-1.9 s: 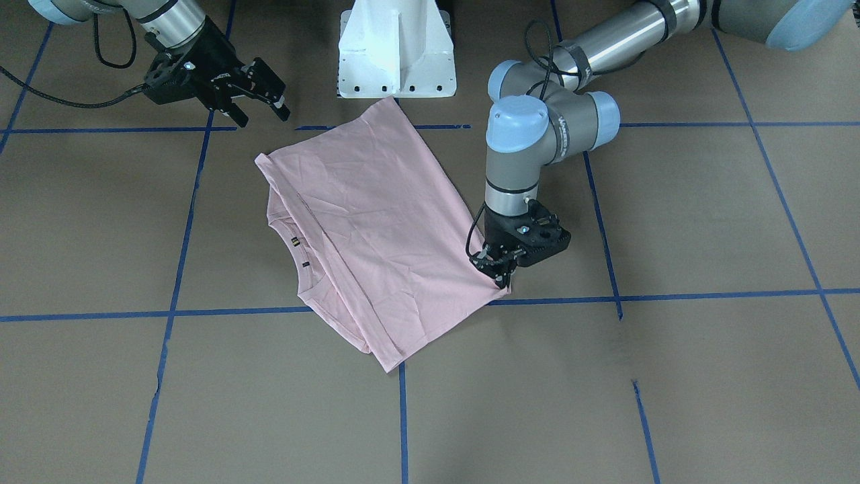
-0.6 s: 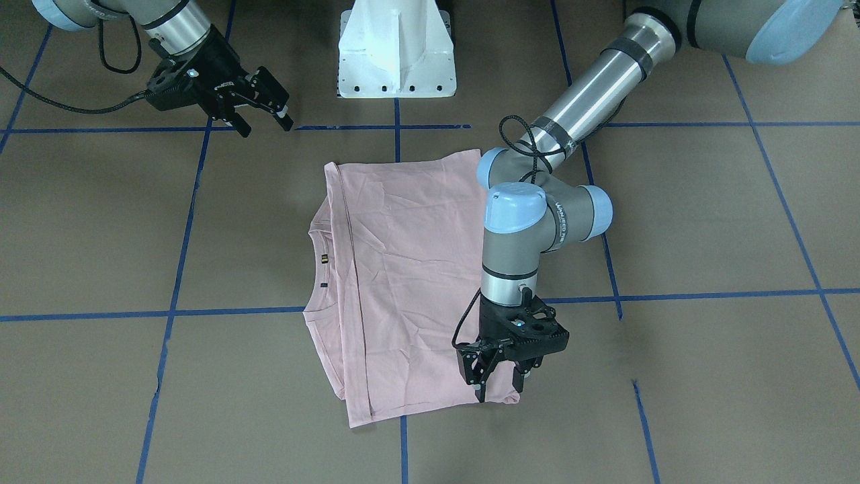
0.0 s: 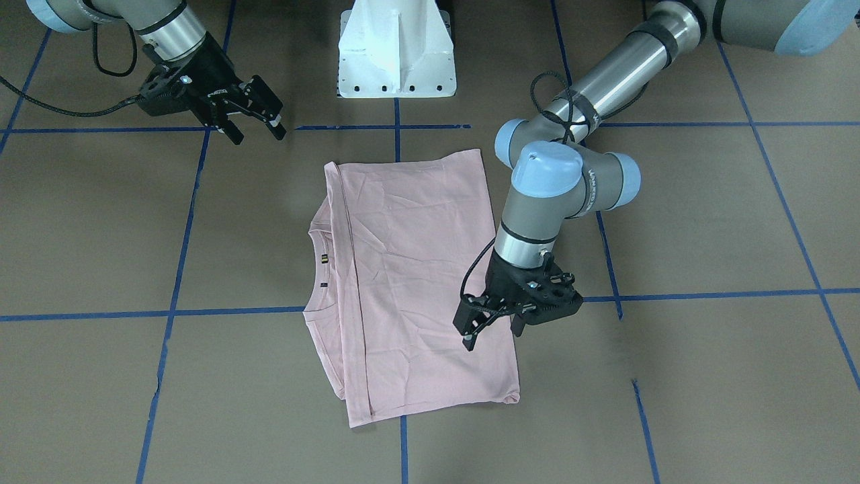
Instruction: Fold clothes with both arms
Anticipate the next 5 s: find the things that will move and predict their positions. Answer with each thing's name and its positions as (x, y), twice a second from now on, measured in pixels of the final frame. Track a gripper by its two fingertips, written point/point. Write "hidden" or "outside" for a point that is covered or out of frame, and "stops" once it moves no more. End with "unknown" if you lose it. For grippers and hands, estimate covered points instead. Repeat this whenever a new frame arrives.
robot's left gripper: (514, 335)/(469, 347) (527, 227)/(491, 244) (495, 164)/(467, 185) (489, 153)/(461, 174) (484, 149)/(458, 168) (474, 156)/(464, 164) (465, 155)/(464, 156) stops
robot's right gripper: (283, 139)/(243, 144) (279, 146)/(239, 150) (278, 147)/(239, 150) (278, 147)/(239, 151) (278, 148)/(239, 151) (278, 148)/(238, 152) (278, 151)/(238, 153) (296, 161)/(255, 159) (354, 170)/(315, 158) (358, 179)/(320, 165) (354, 188)/(316, 174)

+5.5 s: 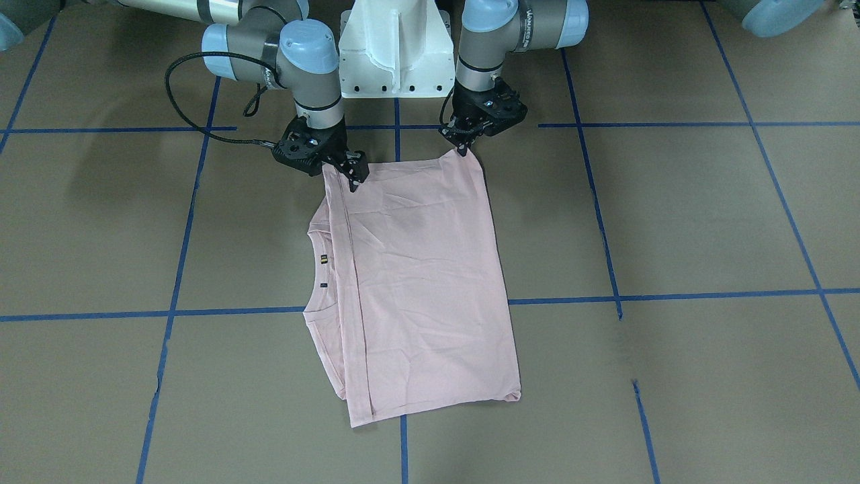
pink T-shirt: (408, 282) (408, 282) (408, 282) (408, 282) (408, 282) (409, 280) (410, 277) (412, 256) (415, 234) (416, 247) (418, 266)
robot's left gripper: (463, 154)/(462, 155) (463, 154)/(462, 155) (463, 154)/(462, 155) (463, 154)/(462, 154) (463, 154)/(462, 155) (462, 154)/(461, 155) (461, 144)/(459, 145) (459, 114)/(458, 115) (459, 109)/(458, 109) (471, 142)/(470, 143) (478, 170)/(476, 171)
robot's right gripper: (354, 190)/(316, 176) (357, 187)/(320, 173) (355, 186)/(324, 174) (349, 185)/(331, 178) (349, 184)/(337, 179) (346, 182)/(345, 181) (350, 176)/(348, 175) (355, 146)/(353, 146) (355, 140)/(353, 139) (350, 173)/(348, 173) (362, 212)/(360, 211)

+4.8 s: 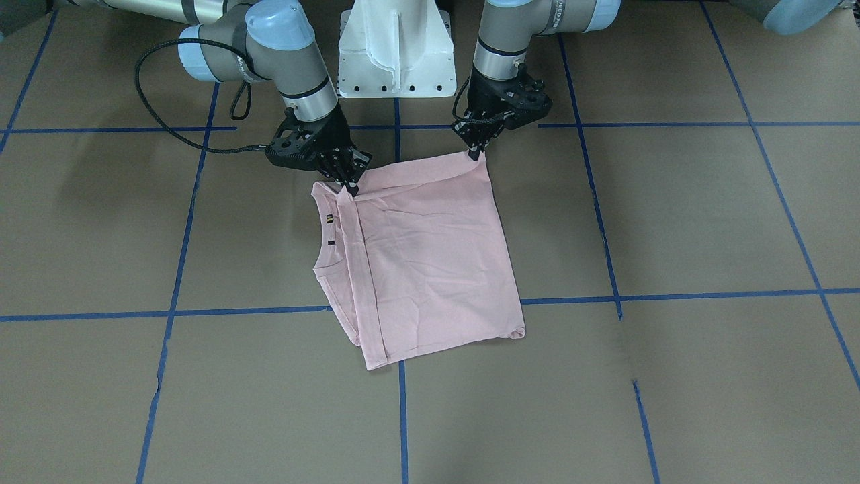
pink T-shirt: (417, 255) (421, 285) (423, 302) (422, 312) stops
robot's left gripper: (475, 158)/(473, 159) (489, 229)/(487, 229) (552, 329)/(534, 336) (582, 332)/(540, 348) (689, 335)/(639, 342) outside/(832, 291) outside outside outside outside outside
robot's right gripper: (355, 194)/(353, 194) (382, 275)/(380, 274) (382, 373)/(371, 368) (362, 409)/(316, 388) (181, 423)/(123, 407) outside outside outside outside outside outside

